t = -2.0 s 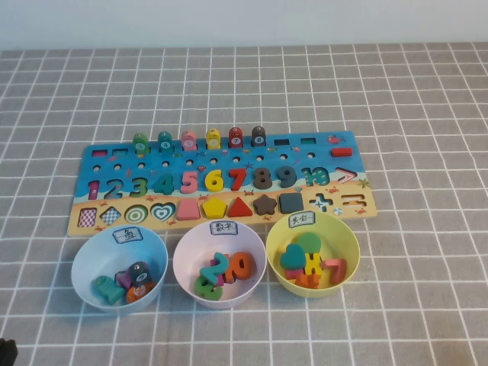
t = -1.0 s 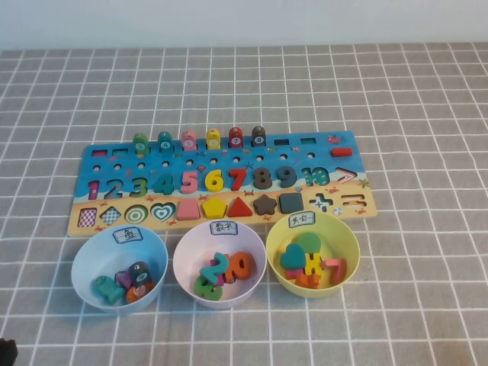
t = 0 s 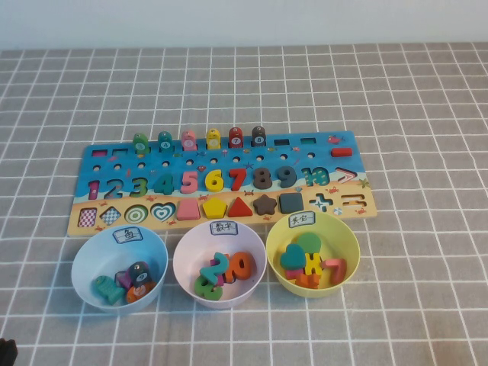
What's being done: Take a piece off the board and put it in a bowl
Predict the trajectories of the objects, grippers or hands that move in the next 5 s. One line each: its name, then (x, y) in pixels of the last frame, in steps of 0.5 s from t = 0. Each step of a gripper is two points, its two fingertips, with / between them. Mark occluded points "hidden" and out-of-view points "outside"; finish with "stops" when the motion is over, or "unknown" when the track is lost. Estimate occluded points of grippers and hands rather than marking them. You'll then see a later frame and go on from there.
robot's right gripper: outside outside outside (471, 298)/(471, 298) (443, 203)/(443, 203) (397, 172)/(397, 172) (346, 138)/(354, 138) (324, 156)/(351, 156) (329, 155)/(357, 154) (329, 156)/(357, 155) (328, 152)/(354, 151)

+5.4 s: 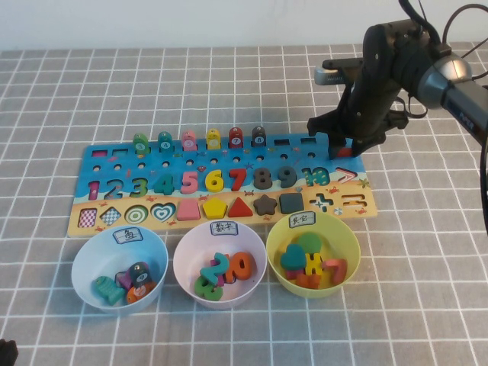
small red bar piece: (342, 152) (342, 152) (342, 152) (342, 152) (342, 152) (342, 151) (342, 142) (336, 119) (353, 143) (390, 195) hidden
robot's right gripper: (332, 153)/(352, 152) (333, 151)/(352, 150) (332, 149)/(353, 147) (328, 150)/(352, 148) (332, 153)/(353, 151) (334, 153)/(352, 151) (334, 145)/(352, 143) (331, 114)/(350, 113) (335, 129)/(357, 124) (363, 230)/(387, 223) (316, 251)/(336, 243)

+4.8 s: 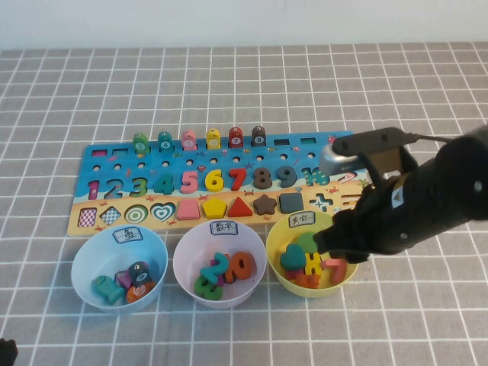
robot's right gripper: (334, 248)/(356, 242) (318, 263)/(338, 254) (317, 272)/(337, 264) (315, 275)/(335, 267) (315, 275)/(335, 267) (316, 277)/(335, 269) (317, 272)/(337, 265) (316, 270)/(336, 263) (316, 274)/(338, 265) (311, 281)/(343, 269) (325, 268)/(343, 261)

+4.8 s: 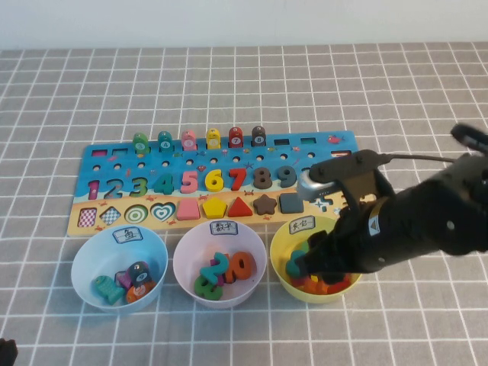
robot's right gripper: (312, 266)/(341, 255) (338, 273)/(345, 271) (325, 233)/(326, 233) (348, 239)/(349, 239) (411, 251)/(412, 251) (456, 271)/(457, 271) outside outside outside outside outside

